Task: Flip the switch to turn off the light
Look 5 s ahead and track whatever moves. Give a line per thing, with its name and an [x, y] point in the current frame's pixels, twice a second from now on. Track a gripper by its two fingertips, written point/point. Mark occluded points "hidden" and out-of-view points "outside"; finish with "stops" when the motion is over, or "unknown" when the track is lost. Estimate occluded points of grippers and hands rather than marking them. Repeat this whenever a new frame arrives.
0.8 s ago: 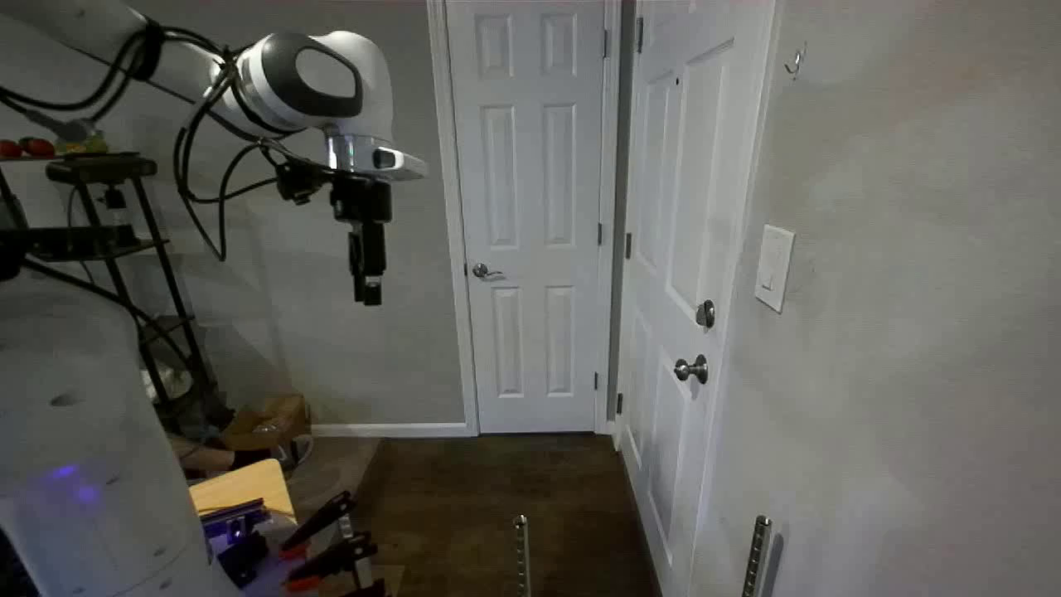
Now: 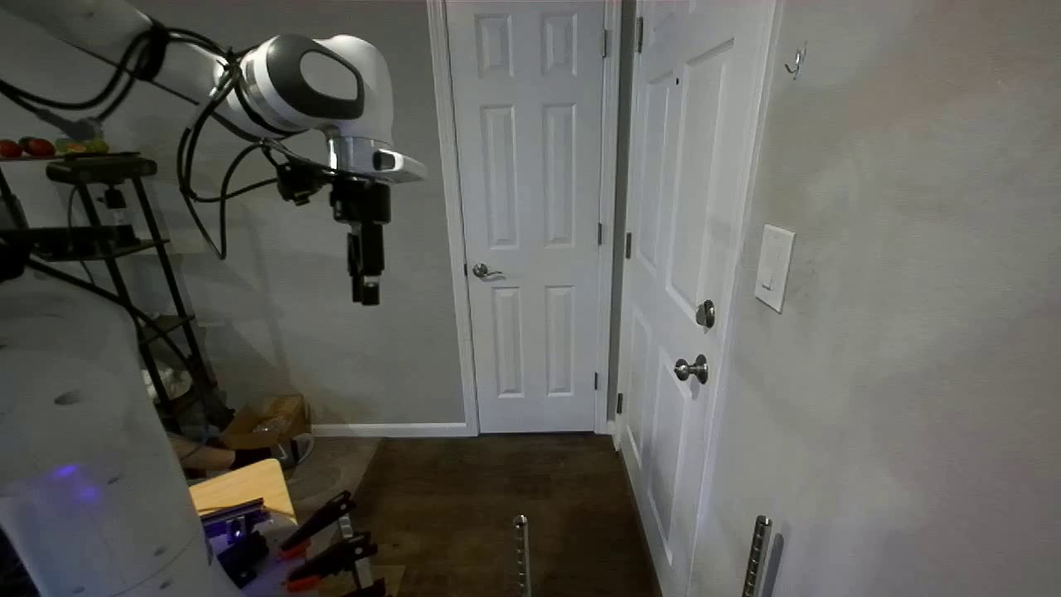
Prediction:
gripper: [371, 305]/[363, 303] [382, 312]/[376, 309] [475, 319]/[471, 317] [543, 323]/[542, 322] [583, 320]/[582, 319] [620, 311]/[619, 311] [661, 300]/[659, 299] [685, 293]/[684, 292] [703, 282]/[701, 282] [718, 281]/[717, 281] [738, 284]/[736, 284]

